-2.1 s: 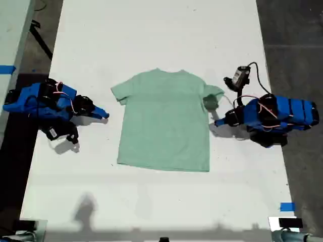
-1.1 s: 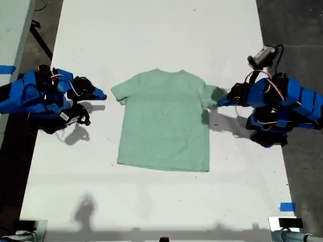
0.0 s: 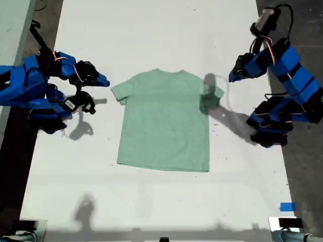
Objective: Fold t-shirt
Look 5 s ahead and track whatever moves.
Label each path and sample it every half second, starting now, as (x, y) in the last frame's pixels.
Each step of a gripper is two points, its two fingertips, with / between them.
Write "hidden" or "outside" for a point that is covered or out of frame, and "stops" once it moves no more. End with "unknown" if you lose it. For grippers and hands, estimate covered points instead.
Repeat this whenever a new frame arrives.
robot's right gripper: (233, 79)/(232, 79) (231, 81)/(220, 78) (230, 88)/(219, 85) (225, 92)/(215, 91) (225, 93)/(216, 93) (224, 92)/(224, 92) (221, 86)/(220, 86) (218, 80)/(217, 80) (190, 82)/(190, 82) (179, 94)/(176, 94) (189, 74)/(179, 74)

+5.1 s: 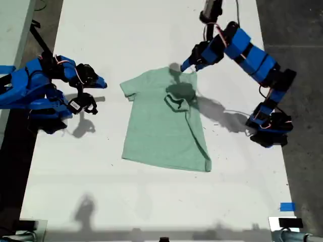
mint green t-shirt: (165, 120) (165, 120) (165, 120) (165, 120) (165, 120) (159, 117) (152, 112) (151, 110) (152, 111) stops
robot's left gripper: (105, 87)/(105, 87) (111, 84)/(118, 82) (114, 79)/(124, 77) (119, 83)/(129, 82) (123, 86)/(133, 85) (122, 84)/(123, 84) (115, 71)/(116, 71) (131, 63)/(131, 63) (146, 65)/(146, 65) (159, 72)/(160, 72) (154, 60)/(164, 60)
robot's right gripper: (196, 69)/(186, 68) (213, 80)/(208, 79) (217, 79)/(212, 78) (220, 80)/(216, 79) (223, 81)/(219, 80) (227, 81)/(223, 79) (228, 81)/(225, 80) (229, 83)/(226, 82) (230, 84)/(227, 83) stops

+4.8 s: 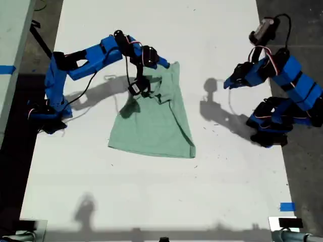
robot's left gripper: (160, 67)/(168, 67) (141, 63)/(150, 64) (128, 94)/(137, 96) (121, 104)/(130, 106) (122, 105)/(130, 106) (121, 105)/(130, 107) (121, 105)/(130, 107) (122, 105)/(130, 107) (122, 105)/(130, 106) (123, 105)/(131, 106) (118, 111)/(126, 113)
robot's right gripper: (230, 86)/(227, 85) (226, 91)/(223, 91) (210, 105)/(203, 106) (199, 120)/(190, 124) (196, 127)/(187, 132) (192, 132)/(186, 134) (192, 133)/(187, 135) (192, 130)/(191, 131) (174, 131)/(174, 131) (166, 132)/(160, 134) (180, 114)/(169, 116)

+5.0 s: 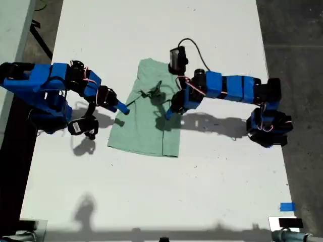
robot's left gripper: (118, 111)/(126, 113) (104, 118)/(112, 119) (110, 124)/(118, 126) (112, 127)/(112, 128) (114, 124)/(114, 124) (137, 135)/(137, 135) (142, 137)/(151, 142) (122, 118)/(133, 124) (111, 126)/(121, 131) (124, 140)/(134, 145) (126, 151)/(135, 157)
robot's right gripper: (180, 114)/(169, 116) (198, 101)/(189, 103) (202, 99)/(194, 100) (202, 101)/(195, 102) (202, 102)/(195, 102) (204, 101)/(197, 102) (204, 103)/(198, 104) (207, 106)/(200, 107) (199, 125)/(190, 127) (181, 140)/(172, 143) (178, 151)/(168, 156)

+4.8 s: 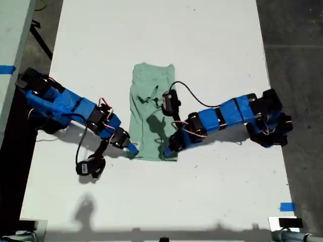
mint green t-shirt: (153, 112) (153, 112) (152, 112) (149, 114) (149, 107) (149, 100) stops
robot's left gripper: (126, 148)/(135, 154) (128, 154)/(135, 158) (132, 152)/(133, 153) (129, 149)/(130, 150) (140, 108)/(141, 108) (139, 86)/(140, 86) (121, 55)/(133, 54) (96, 62)/(104, 58) (102, 89)/(105, 87) (104, 108)/(107, 106) (103, 113)/(106, 112)
robot's right gripper: (177, 147)/(168, 151) (175, 155)/(168, 158) (174, 153)/(173, 154) (174, 145)/(173, 146) (164, 109)/(163, 109) (165, 91)/(164, 91) (188, 64)/(176, 65) (231, 65)/(224, 63) (226, 100)/(225, 99) (221, 112)/(220, 111) (221, 110)/(220, 110)

